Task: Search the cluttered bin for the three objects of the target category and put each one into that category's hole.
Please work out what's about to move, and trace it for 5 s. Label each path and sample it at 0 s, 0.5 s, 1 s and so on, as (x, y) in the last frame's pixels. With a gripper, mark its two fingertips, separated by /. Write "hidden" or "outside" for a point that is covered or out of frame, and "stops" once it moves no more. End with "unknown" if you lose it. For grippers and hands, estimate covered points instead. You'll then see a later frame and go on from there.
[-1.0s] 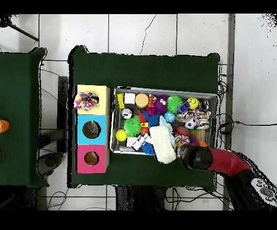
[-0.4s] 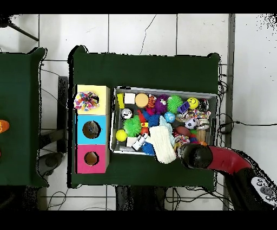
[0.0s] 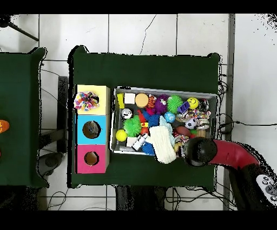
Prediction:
multicolored patterned bow: (182, 140) (182, 137) (181, 135) (187, 132) (188, 132) (186, 132) (180, 132) (152, 132) (129, 137) (111, 139) (100, 137)
gripper: (182, 152)/(190, 152) (185, 145)/(193, 144) (184, 136)/(192, 135) (187, 124)/(195, 124) (191, 125)/(191, 125) (190, 126)/(190, 126) (184, 129)/(184, 129) (158, 129)/(159, 129) (133, 133)/(134, 133) (116, 139)/(117, 139) (102, 136)/(102, 136)

